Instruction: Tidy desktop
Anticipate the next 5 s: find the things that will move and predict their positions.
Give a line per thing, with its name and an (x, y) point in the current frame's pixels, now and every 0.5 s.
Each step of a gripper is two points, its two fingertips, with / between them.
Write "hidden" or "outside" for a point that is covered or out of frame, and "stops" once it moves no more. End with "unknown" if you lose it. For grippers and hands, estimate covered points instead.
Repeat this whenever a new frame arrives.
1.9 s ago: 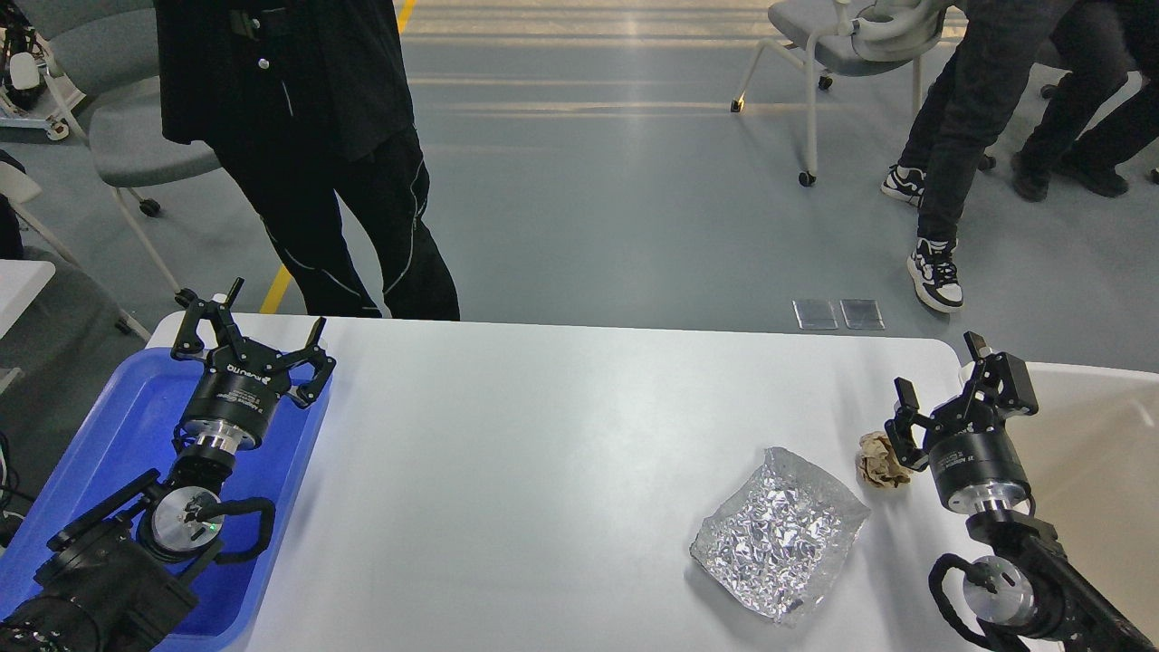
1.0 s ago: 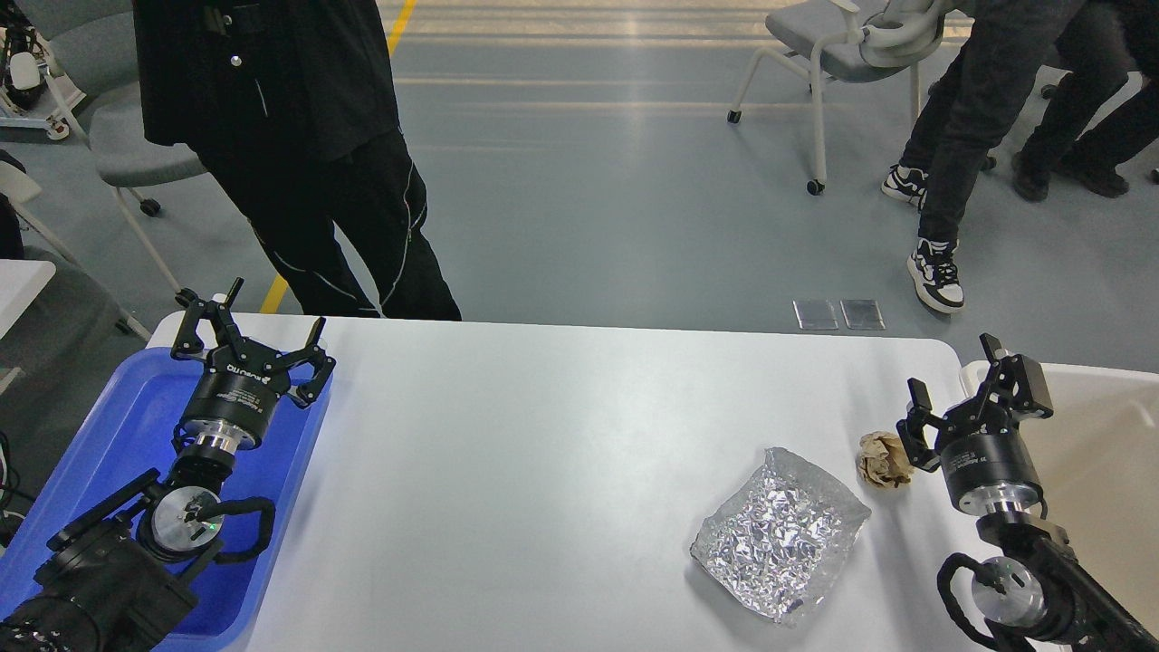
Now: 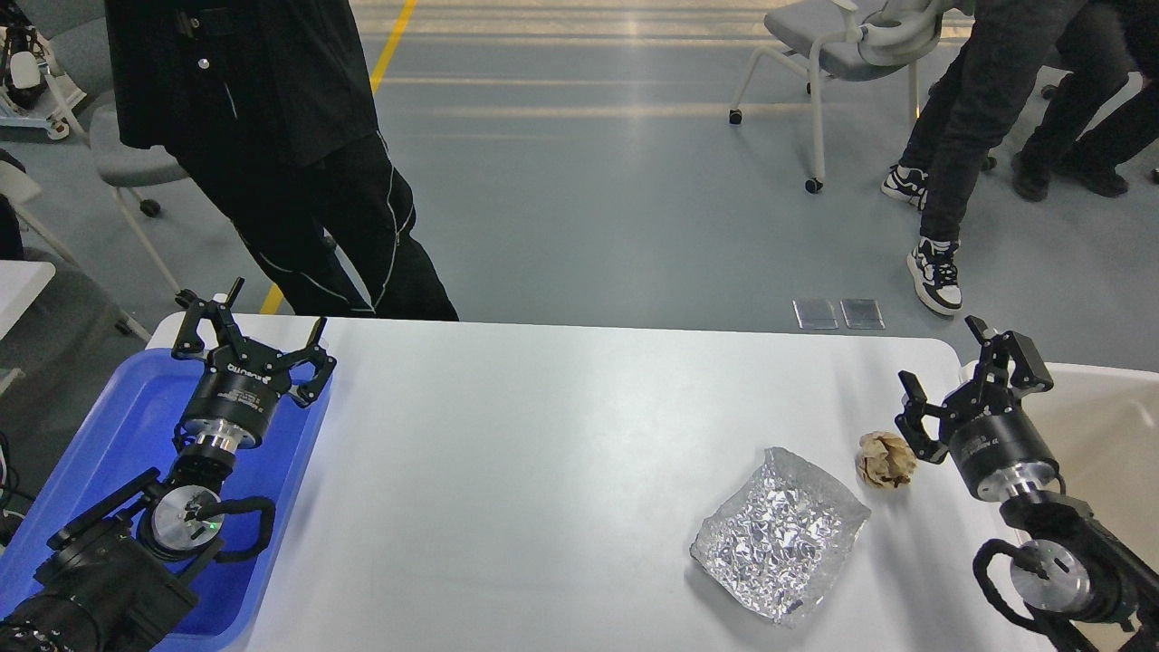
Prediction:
silver foil bag: (779, 534) (779, 534) (779, 534) (779, 534) (778, 534) (778, 533) (777, 533) (775, 530) (788, 528) (813, 506) (848, 455)
robot's right gripper: (987, 320)/(922, 367) (916, 327)/(903, 389) (863, 451)/(910, 494) (846, 517)/(906, 556) (796, 534)/(848, 581) (786, 515)/(835, 561) (799, 529)/(815, 542) (816, 535)/(816, 535) (836, 527)/(836, 527) (863, 500)/(863, 500) (894, 454)/(894, 454)

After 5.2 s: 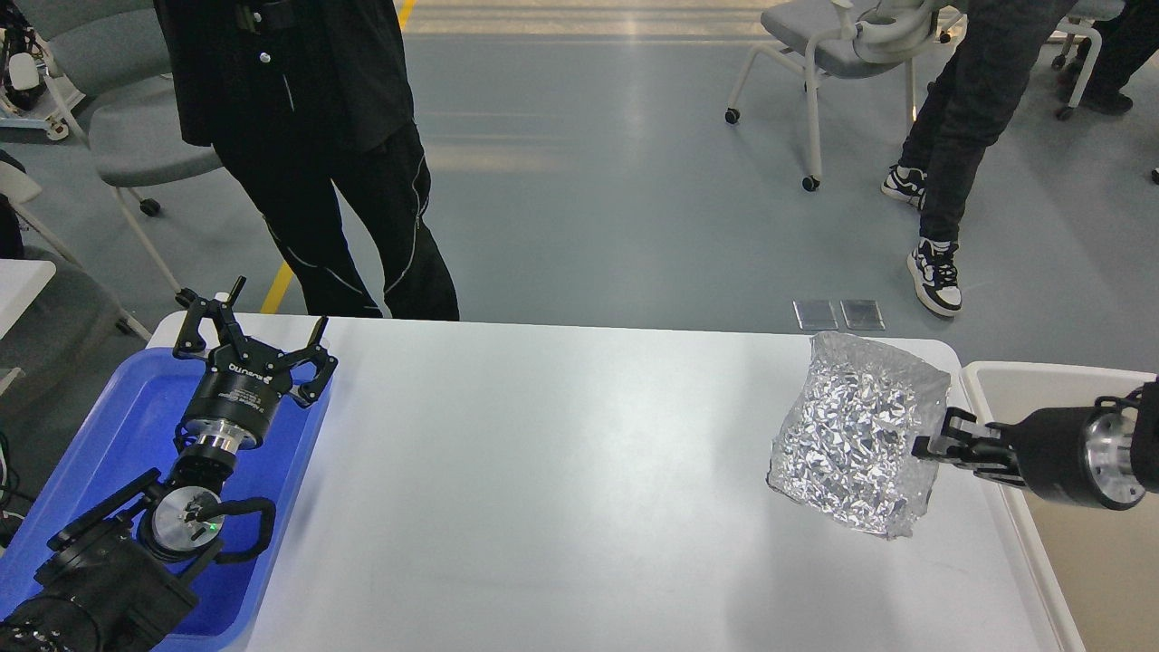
silver foil bag: (860, 433) (894, 402) (936, 370) (1011, 346) (1096, 367) (1133, 431) (1142, 473) (1138, 508) (1123, 527) (1097, 549) hidden
robot's right gripper: (906, 432)/(906, 432) (948, 395)/(948, 395) (983, 368)/(983, 368) (1071, 351)/(1071, 351) outside outside outside outside outside outside outside

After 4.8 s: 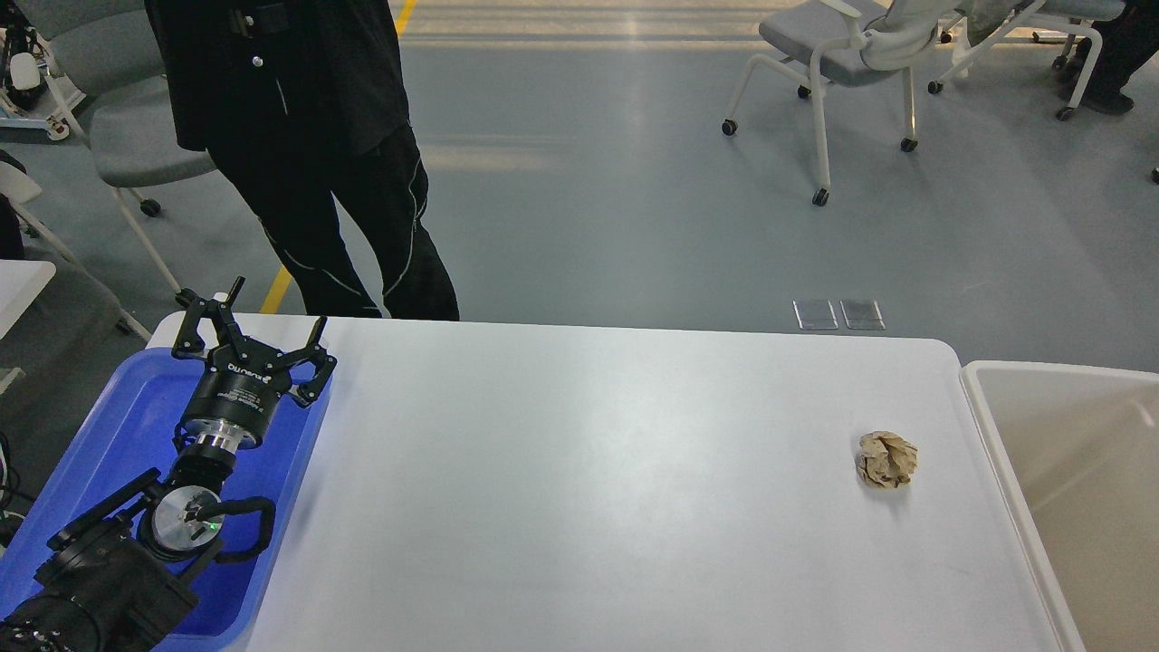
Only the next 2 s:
robot's right gripper: outside outside outside (1131, 297)/(1050, 344) (1040, 304)/(962, 343)

